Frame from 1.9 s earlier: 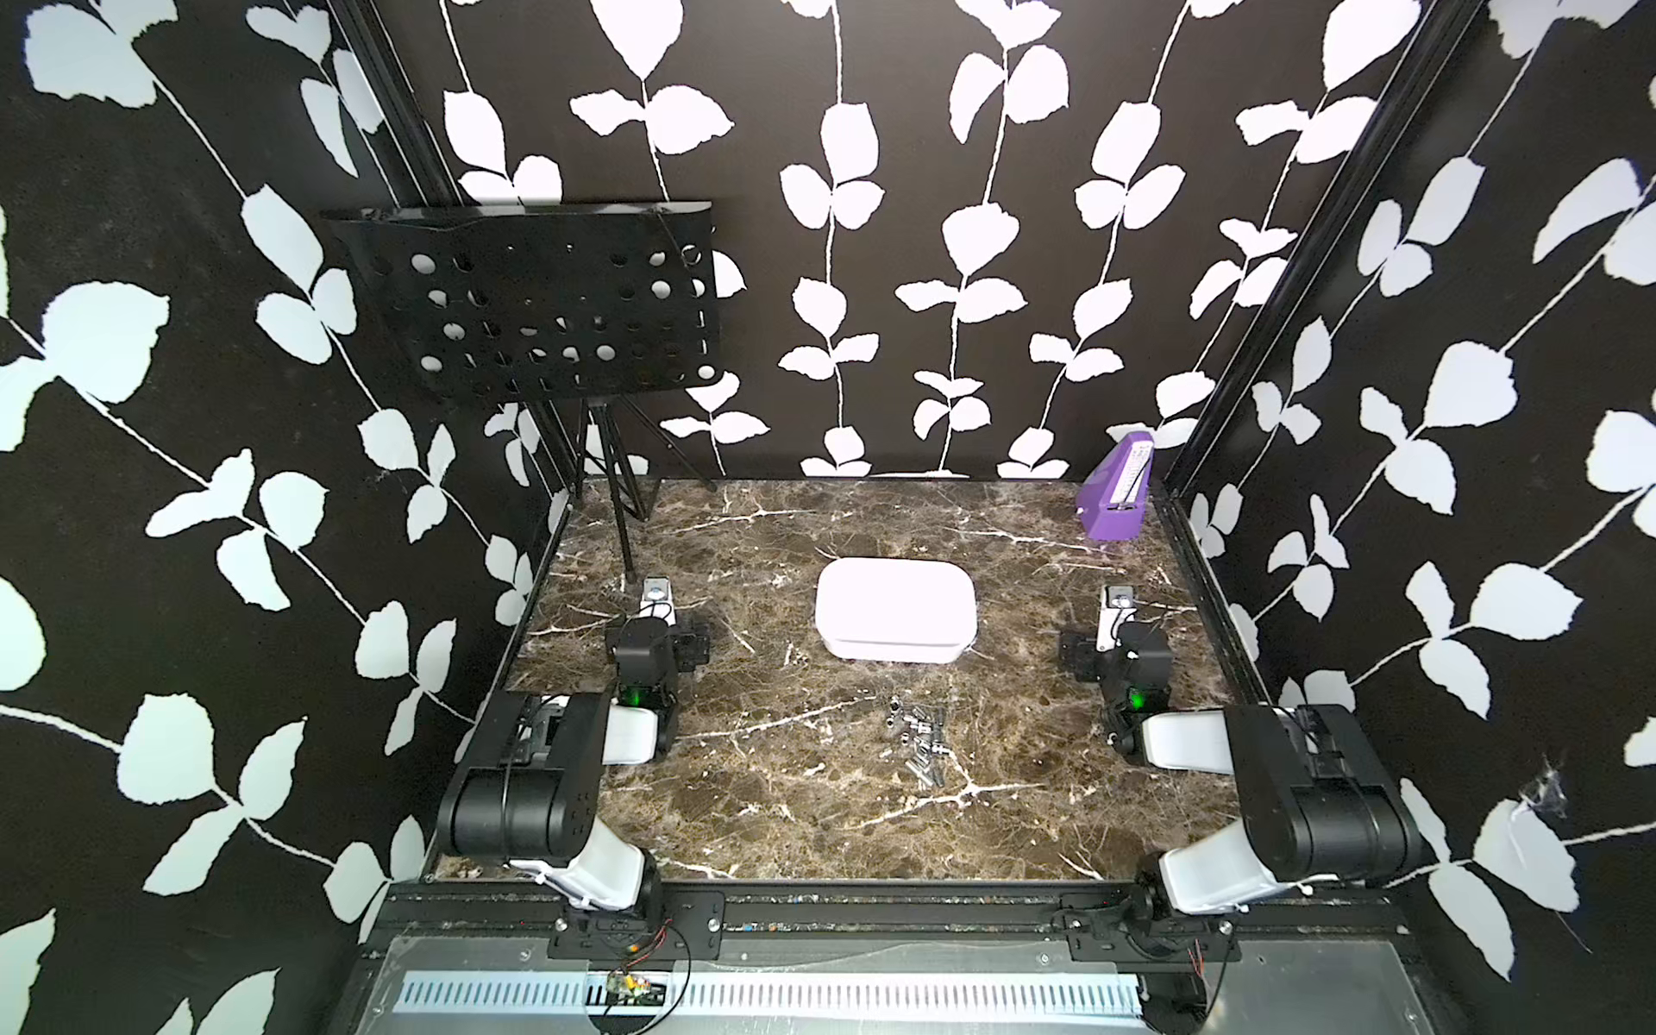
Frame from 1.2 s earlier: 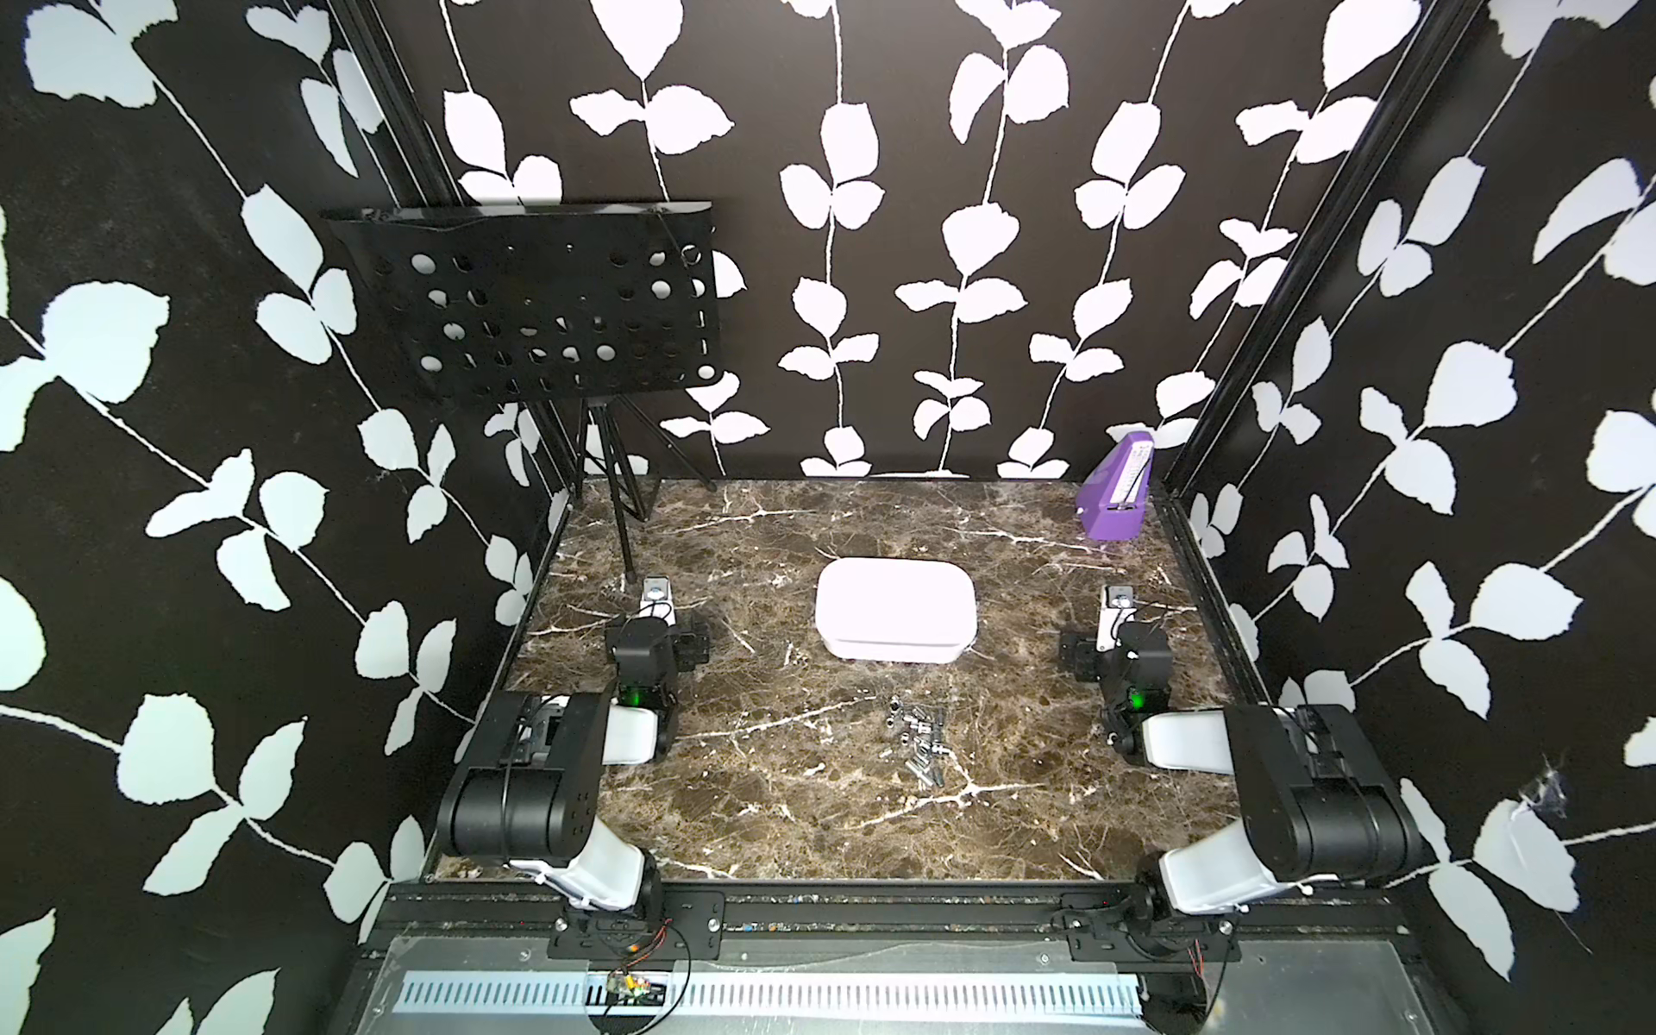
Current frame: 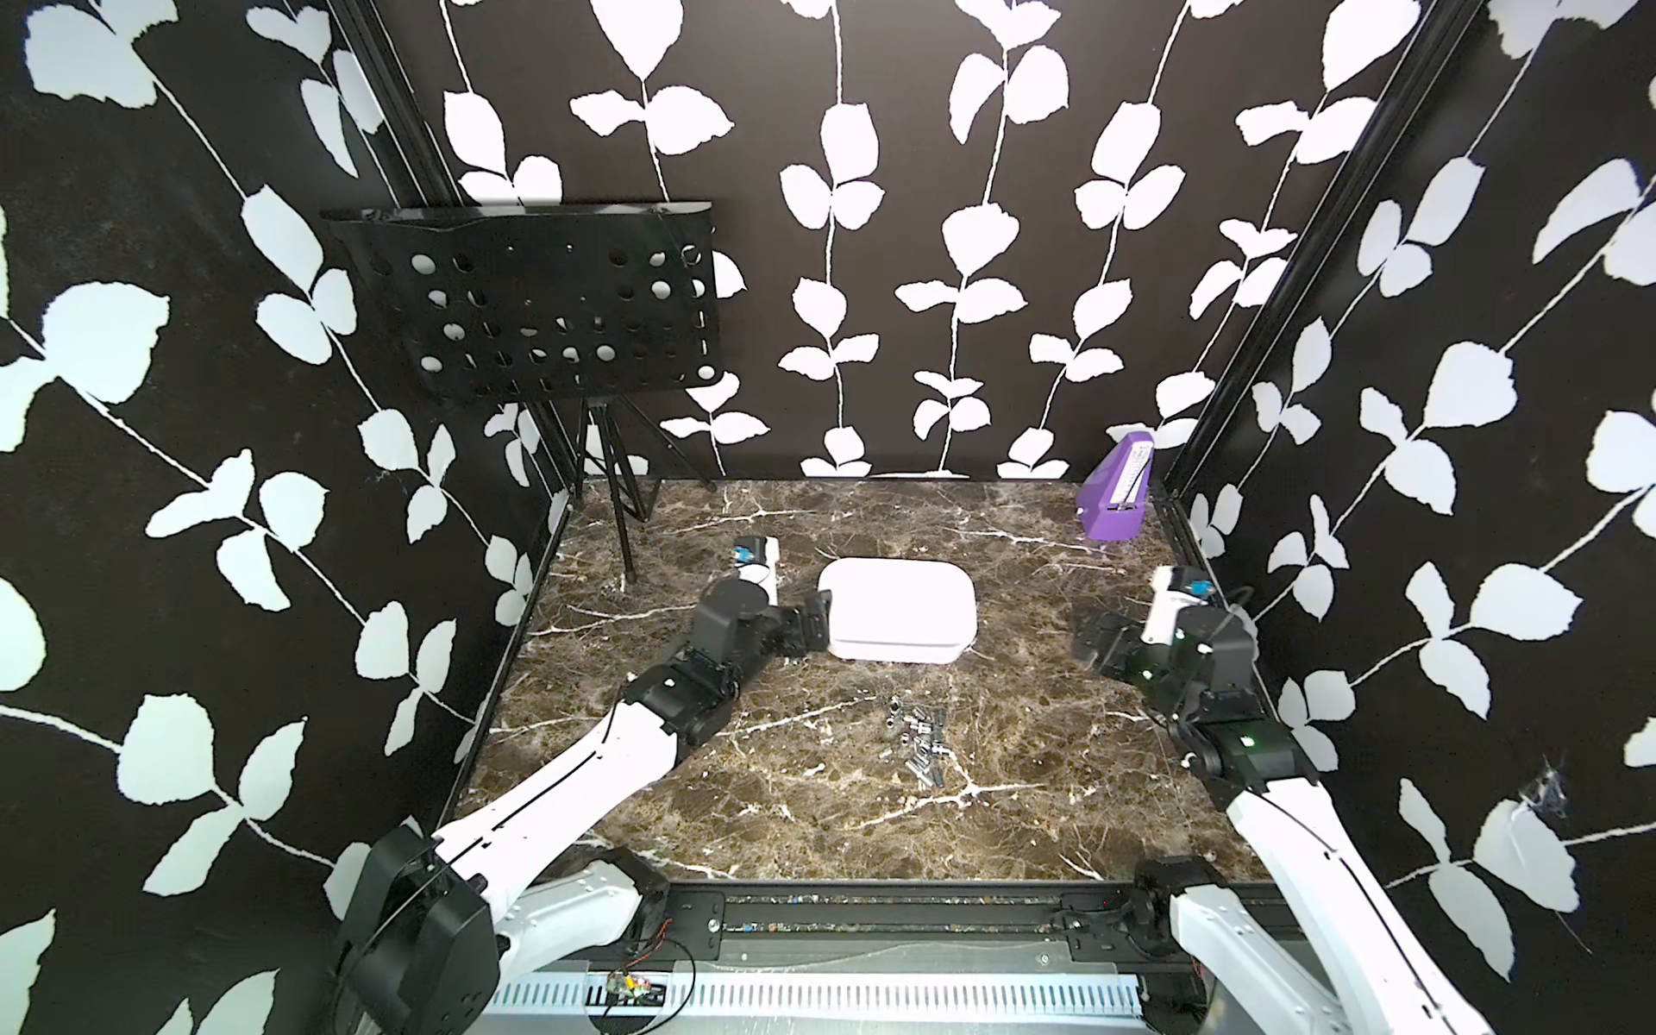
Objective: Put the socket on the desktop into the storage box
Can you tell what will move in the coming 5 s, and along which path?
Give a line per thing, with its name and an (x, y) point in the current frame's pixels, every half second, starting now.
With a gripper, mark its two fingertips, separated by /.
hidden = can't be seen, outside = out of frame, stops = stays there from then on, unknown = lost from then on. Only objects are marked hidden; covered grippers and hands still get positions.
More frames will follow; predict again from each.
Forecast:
small silver metal socket: (895, 704) (895, 704) (895, 704) hidden hidden hidden hidden hidden hidden hidden (916, 613)
robot's left gripper: (765, 591)/(822, 590) (773, 676)/(827, 684) (787, 676)/(839, 683) (772, 670)/(826, 674) (770, 670)/(824, 674) (769, 670)/(823, 674) (760, 667)/(815, 669) (769, 673)/(823, 678) stops
robot's right gripper: (1074, 608)/(1128, 630) (922, 677)/(959, 660) (891, 710)/(915, 693) (885, 718)/(904, 704) (879, 716)/(894, 706) (883, 718)/(894, 710) (890, 688)/(901, 681) (888, 579)/(900, 574) (893, 617)/(904, 612) (886, 619)/(909, 610) (923, 647)/(946, 636)

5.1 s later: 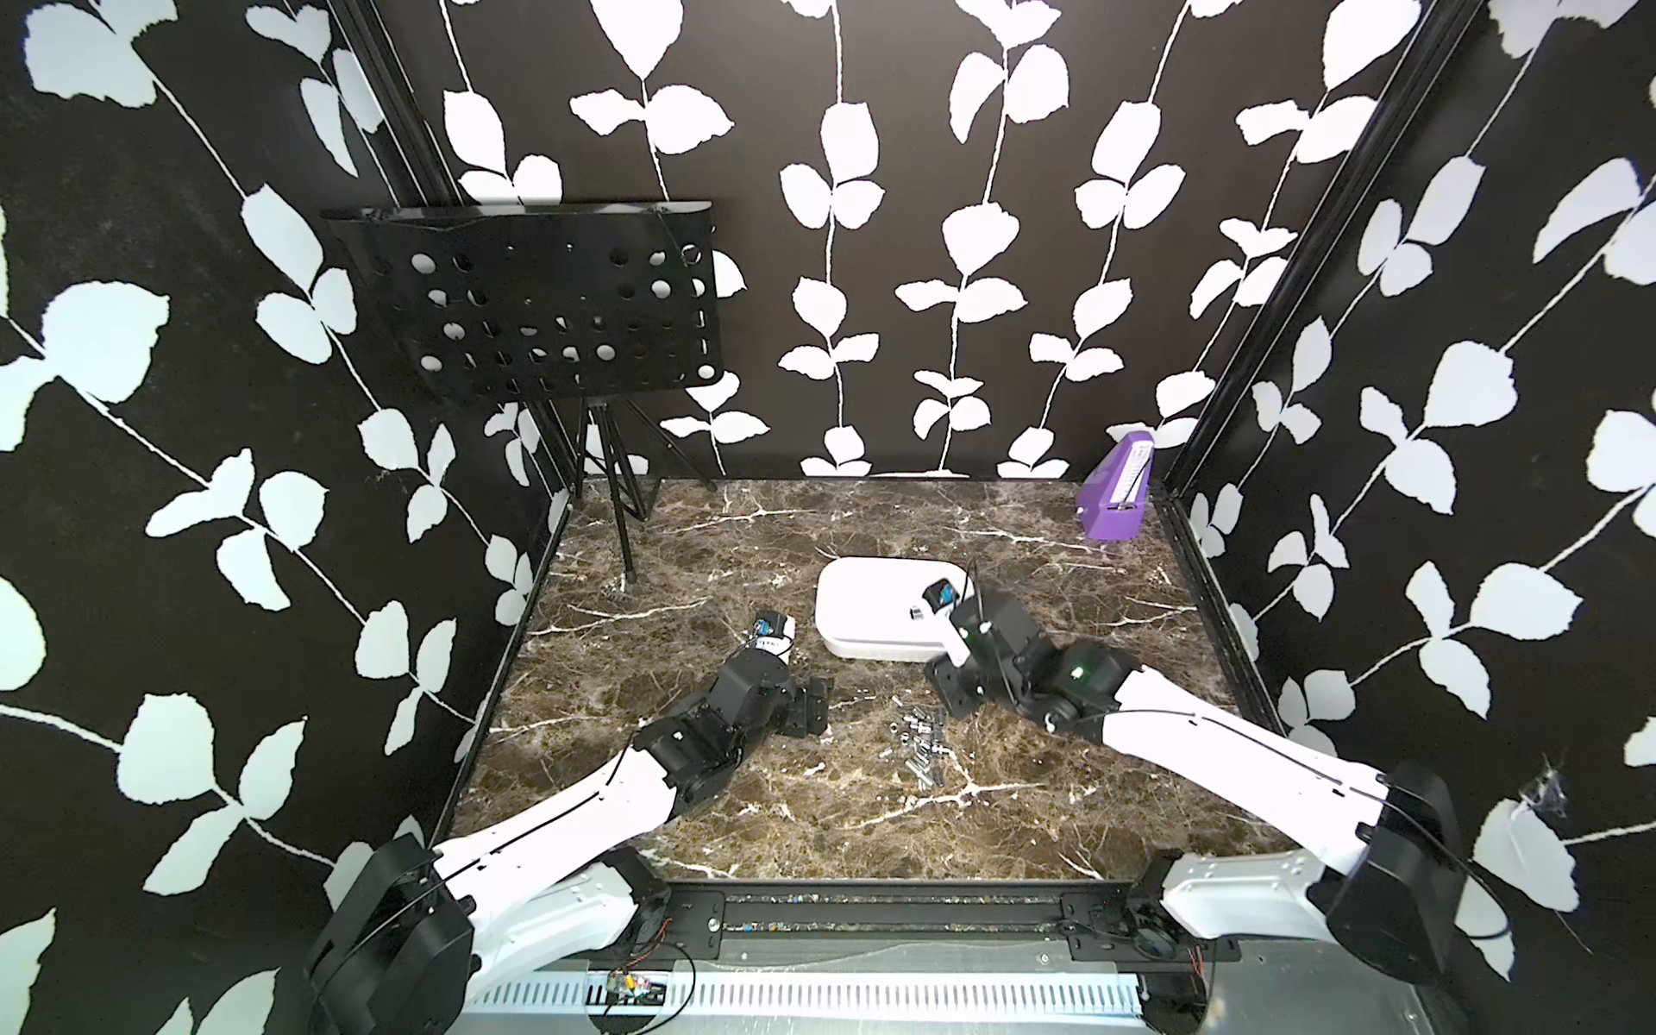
small silver metal socket: (916, 613) (916, 620) (919, 629) hidden hidden hidden hidden hidden (939, 639) hidden (939, 639)
robot's right gripper: (923, 668)/(946, 656) (925, 726)/(938, 718) (929, 726)/(942, 719) (932, 729)/(945, 722) (935, 728)/(952, 720) (935, 727)/(958, 718) (931, 723)/(951, 715) (932, 722)/(946, 716) (945, 707)/(958, 702) (914, 643)/(929, 639) (891, 607)/(906, 605)

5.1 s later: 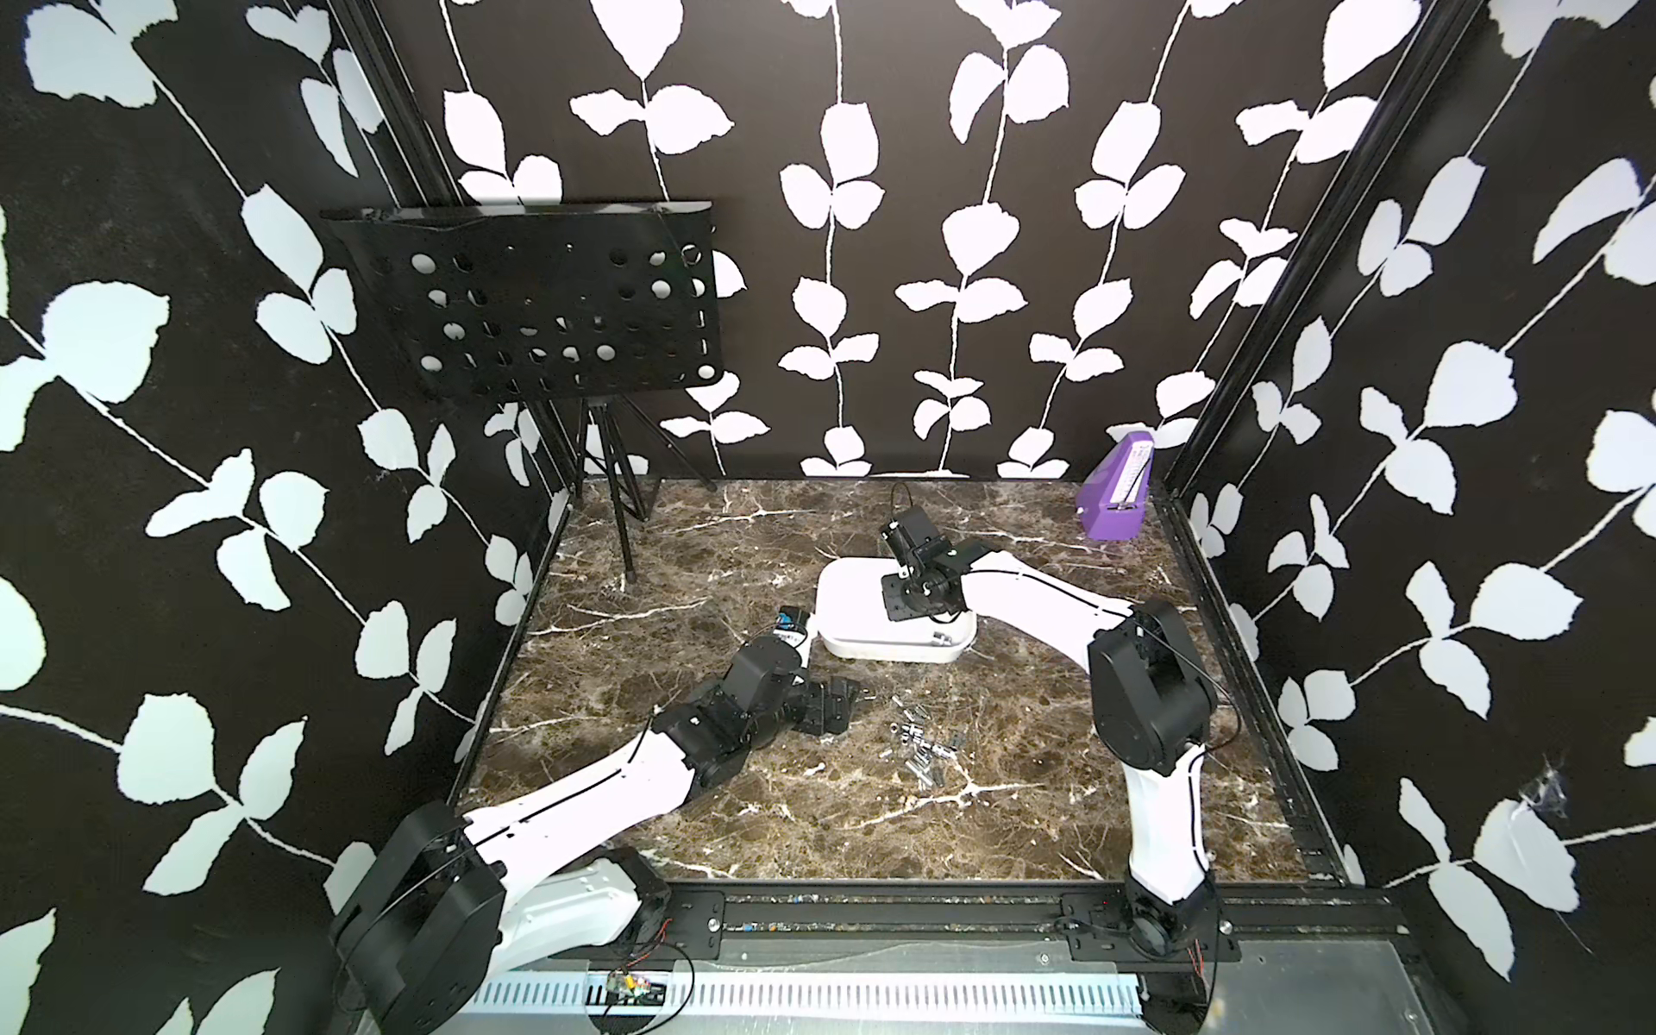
robot's right gripper: (891, 604)/(909, 602) (918, 625)/(947, 621) (969, 744)/(1000, 738) (947, 729)/(976, 731) (945, 724)/(971, 731) (947, 732)/(967, 739) (946, 735)/(961, 741) (948, 735)/(958, 739) (961, 693)/(970, 695) (925, 620)/(935, 618) (894, 611)/(904, 609)

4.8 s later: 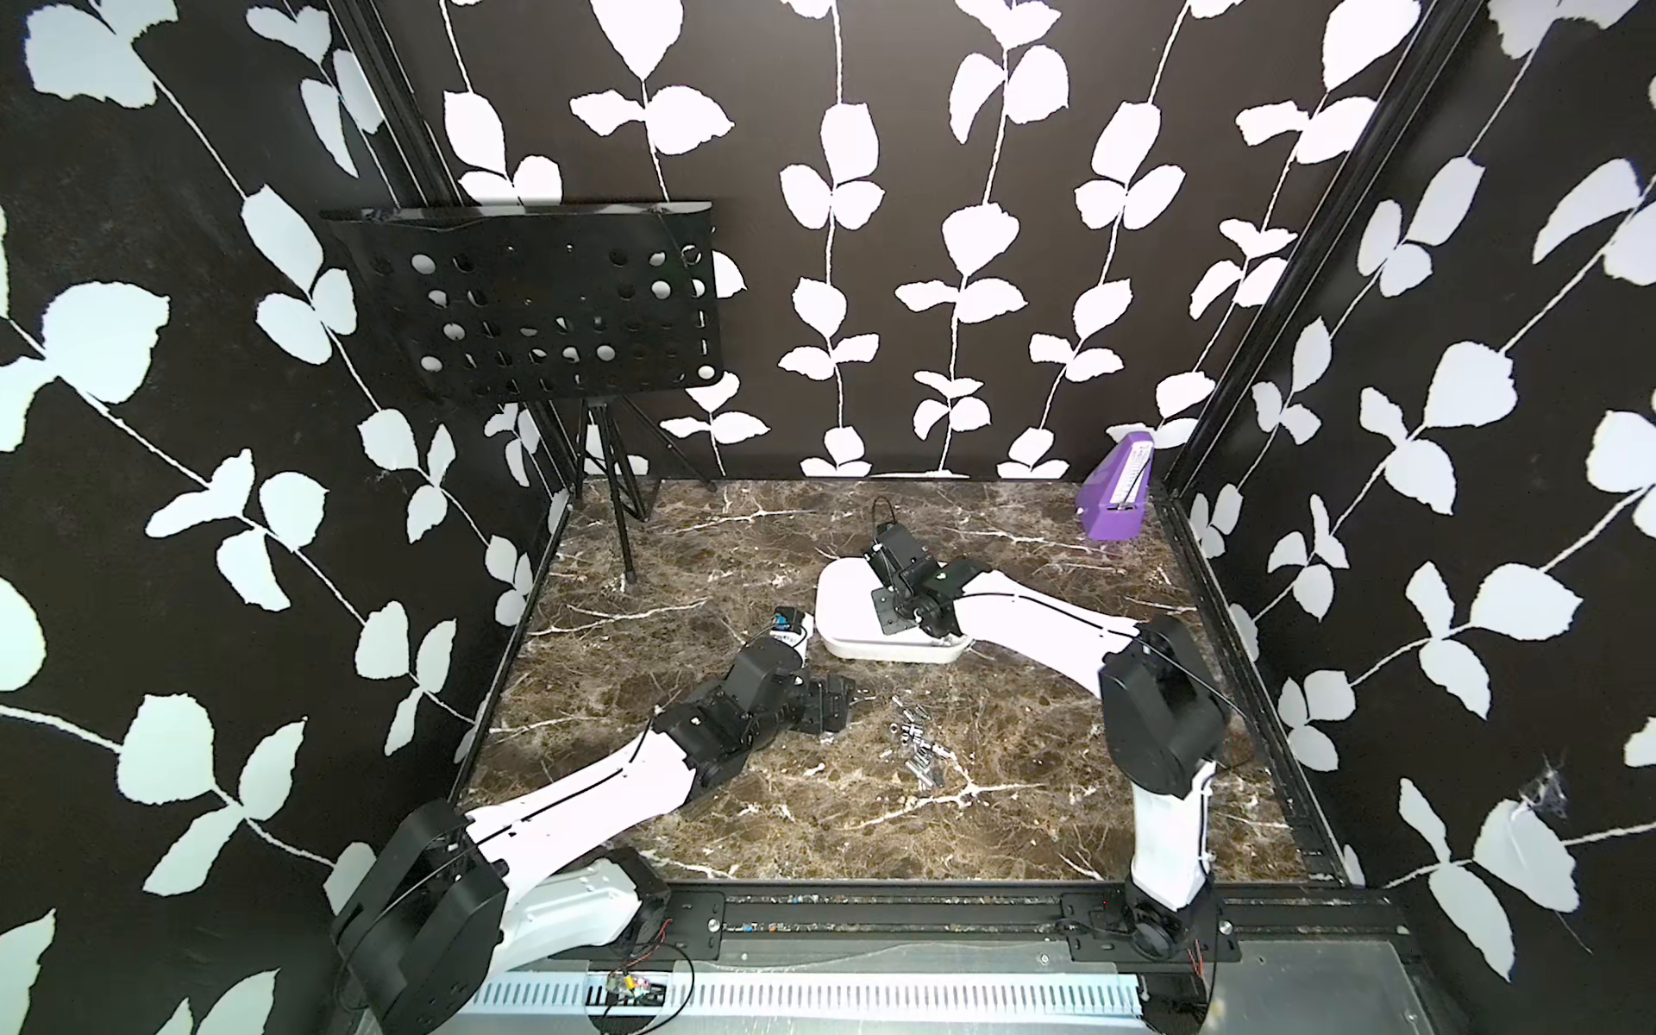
robot's right gripper: (894, 605)/(902, 602) (884, 605)/(913, 600) (944, 666)/(980, 656) (962, 757)/(998, 740) (947, 766)/(977, 750) (947, 769)/(974, 755) (945, 769)/(970, 755) (939, 764)/(963, 751) (936, 755)/(954, 746) (934, 749)/(950, 742) (948, 743)/(957, 739)

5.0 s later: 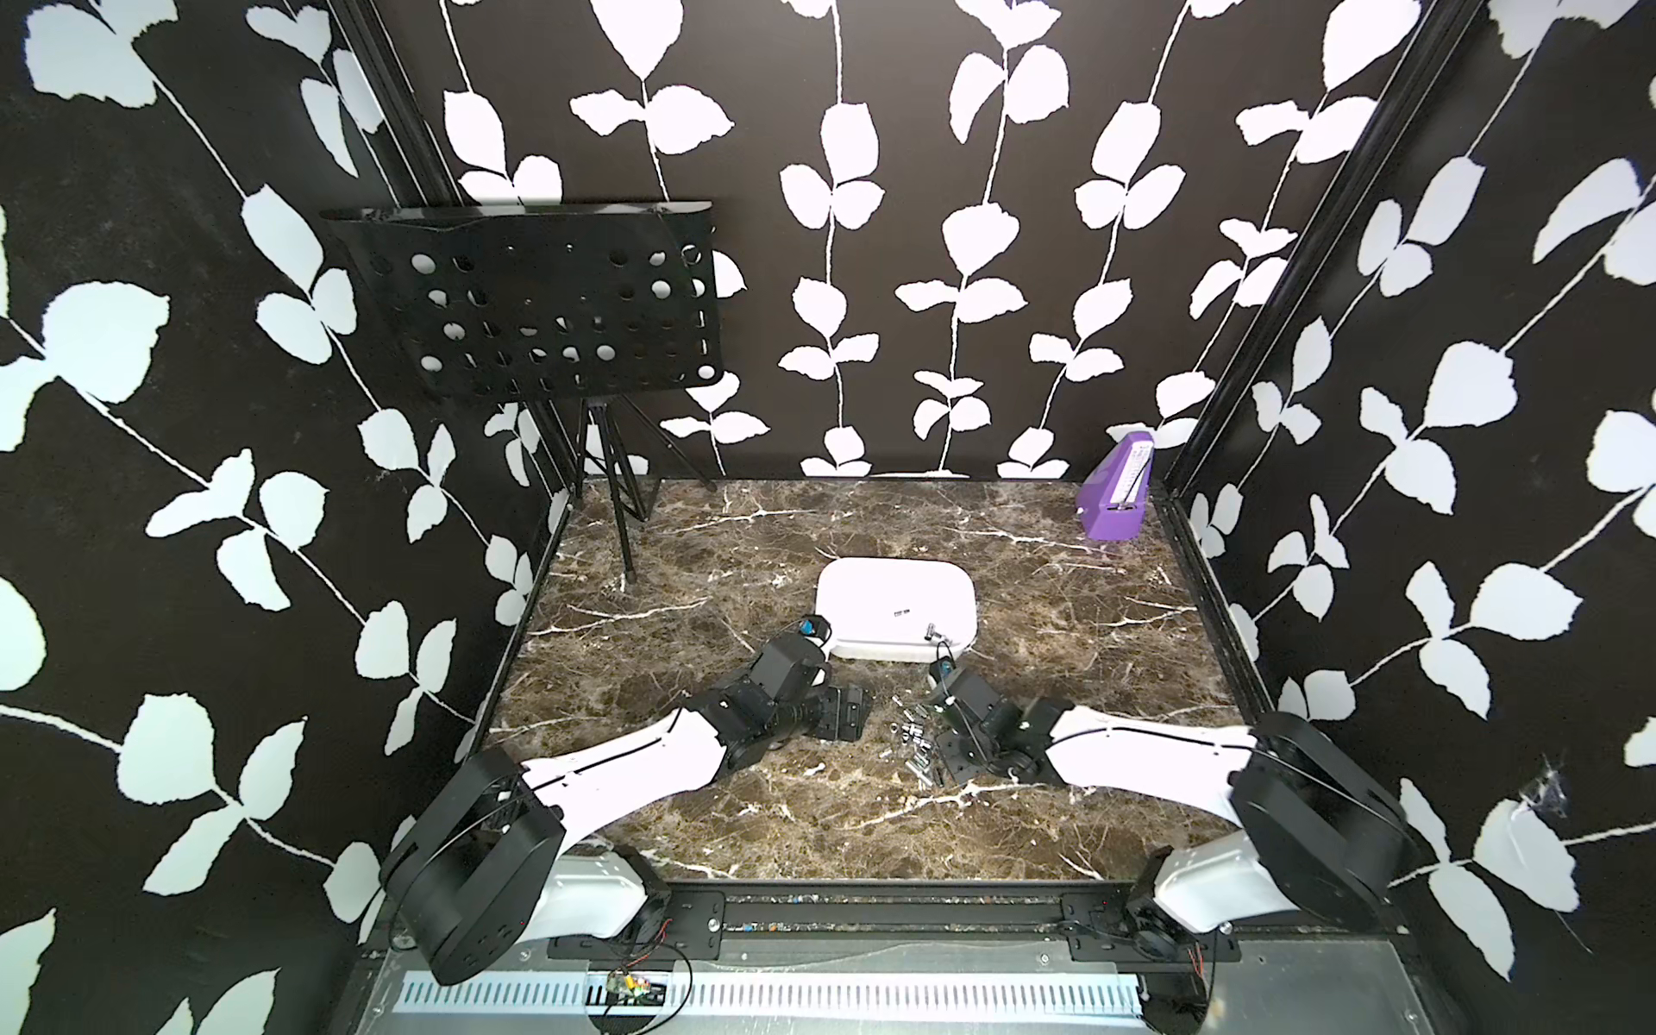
small silver metal socket: hidden hidden hidden (877, 631) (915, 635) hidden hidden hidden hidden hidden hidden
robot's right gripper: (948, 743)/(957, 739) (919, 660)/(929, 657) (886, 616)/(895, 614) (901, 613)/(923, 608) (941, 707)/(966, 698) (920, 711)/(940, 702) (916, 711)/(933, 703) (913, 715)/(929, 708) (917, 713)/(926, 708) (937, 684)/(942, 682) (921, 611)/(927, 610)

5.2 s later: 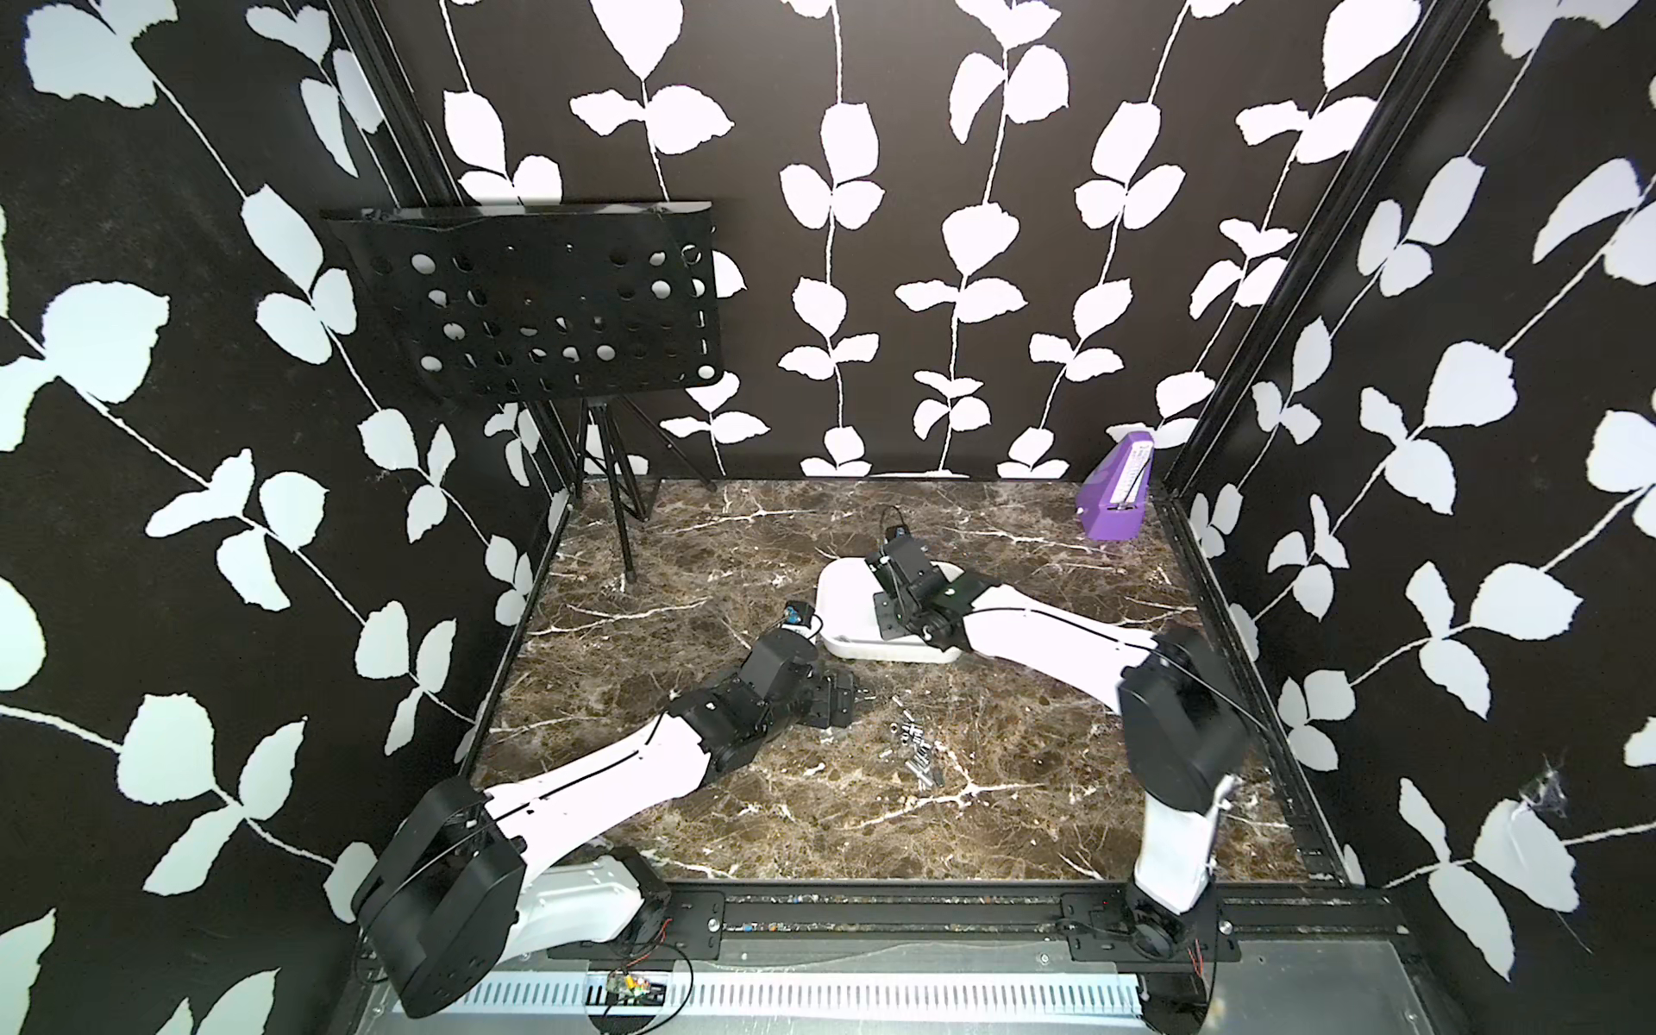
robot's right gripper: (896, 606)/(902, 605) (899, 606)/(919, 606) (957, 679)/(982, 673) (957, 777)/(979, 767) (949, 808)/(970, 794) (942, 800)/(959, 788) (938, 795)/(952, 784) (938, 790)/(949, 782) (942, 785)/(954, 777) (936, 786)/(951, 776) (930, 778)/(941, 771)

